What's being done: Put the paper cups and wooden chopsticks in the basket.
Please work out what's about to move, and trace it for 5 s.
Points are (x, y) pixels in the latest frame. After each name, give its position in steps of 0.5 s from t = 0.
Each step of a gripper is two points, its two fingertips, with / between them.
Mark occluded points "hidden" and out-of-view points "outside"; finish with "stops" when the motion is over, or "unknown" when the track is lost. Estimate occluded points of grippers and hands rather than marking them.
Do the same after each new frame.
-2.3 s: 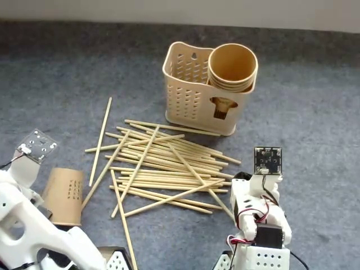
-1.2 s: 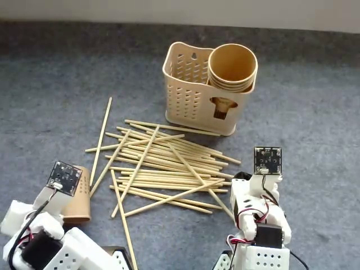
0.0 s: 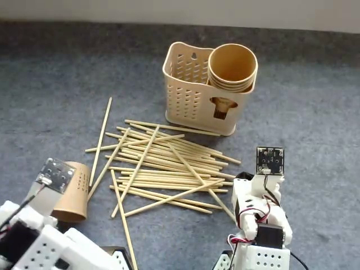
brown paper cup: (72, 192) (81, 180) (89, 169) (91, 163) (84, 150) (84, 127) (119, 96) (179, 72) (222, 59) (231, 64) (233, 60)
left gripper: (57, 197)/(62, 199) (65, 181)/(69, 183) (72, 166)/(76, 168) (73, 161)/(77, 162) (65, 152)/(70, 153) (62, 127)/(67, 128) (96, 94)/(100, 95) (157, 68)/(161, 70) (201, 53)/(205, 55) (209, 57)/(218, 61) (210, 53)/(228, 59)

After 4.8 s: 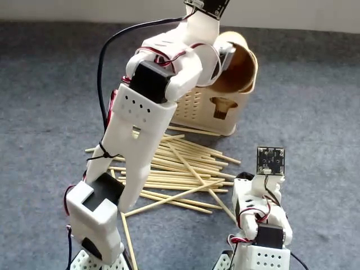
brown paper cup: (229, 62) (238, 56) (240, 66) (237, 59) (237, 59) (235, 64) (235, 65) stops
left gripper: (207, 56)/(224, 62) (214, 48)/(233, 56) (215, 59)/(234, 66) (210, 55)/(229, 62) (211, 35)/(238, 39) (213, 36)/(237, 40) (229, 58)/(245, 64) (243, 70)/(251, 75) (242, 74)/(246, 77) (228, 78)/(232, 80) (224, 69)/(229, 72)

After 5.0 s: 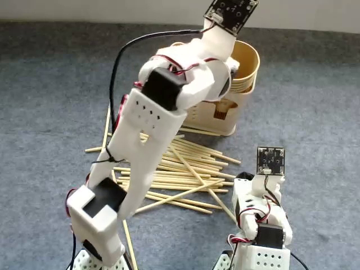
wooden chopstick: (136, 171) (136, 171) (136, 171) (136, 171) (136, 171) (136, 171) (136, 171) (135, 171) (129, 162) (136, 110) (147, 47)
wooden chopstick: (124, 221) (124, 221) (124, 221) (124, 221) (124, 221) (124, 221) (124, 221) (124, 221) (124, 221) (119, 225) (114, 229)
left gripper: (224, 69)/(229, 72) (186, 73)/(191, 75) (159, 95)/(163, 97) (140, 129)/(146, 131) (132, 157)/(141, 161) (132, 163)/(143, 167) (135, 159)/(146, 164) (138, 161)/(143, 163) (136, 149)/(140, 151) (136, 86)/(140, 88) (136, 11)/(141, 11)

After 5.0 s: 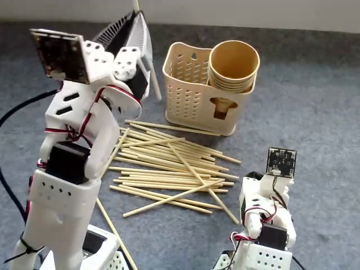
wooden chopstick: (147, 47) (156, 56) (166, 65) (173, 75) (170, 81) stops
wooden chopstick: (114, 229) (114, 229) (114, 229) (114, 229) (114, 229) (114, 229) (114, 229) (114, 229) (112, 229) (109, 228) (104, 227)
left gripper: (136, 11)/(141, 11) (148, 19)/(157, 21) (160, 27)/(172, 30) (168, 38)/(182, 42) (138, 109)/(155, 113) (80, 163)/(100, 163) (80, 193)/(98, 193) (87, 205)/(102, 205) (91, 207)/(101, 207) (92, 203)/(99, 203) (87, 196)/(98, 196)

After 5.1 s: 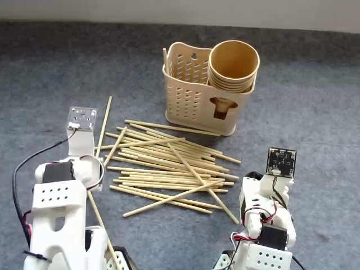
wooden chopstick: (170, 81) (170, 81) (170, 81) (170, 81) (171, 78) (182, 74) (199, 76) stops
wooden chopstick: (103, 227) (102, 229) (103, 229) (106, 210) (110, 178) (113, 160) (105, 156) (84, 156) (66, 159) (67, 160) (65, 157)
wooden chopstick: (101, 140) (101, 140) (101, 140) (116, 134) (128, 123) (125, 115) stops
left gripper: (86, 195)/(98, 194) (85, 206)/(98, 205) (92, 206)/(97, 206) (102, 188)/(107, 188) (109, 159)/(113, 159) (111, 141)/(116, 142) (105, 137)/(110, 138) (85, 139)/(92, 139) (64, 141)/(76, 140) (60, 143)/(72, 142) (62, 139)/(67, 139)

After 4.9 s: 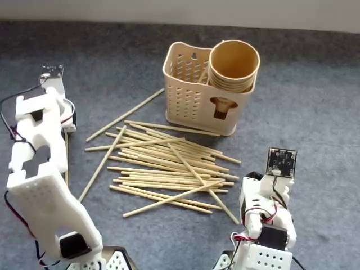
wooden chopstick: (66, 159) (73, 143) (99, 118) (122, 69) (159, 33) (178, 35) (181, 57) (183, 66) (180, 67) (184, 67) (184, 67)
left gripper: (63, 141)/(68, 140) (69, 125)/(74, 124) (95, 96)/(100, 96) (115, 35)/(120, 35) (152, 4)/(159, 4) (171, 2)/(181, 2) (158, 13)/(175, 16) (121, 51)/(140, 55) (93, 103)/(111, 109) (90, 140)/(106, 149) (89, 147)/(103, 156)

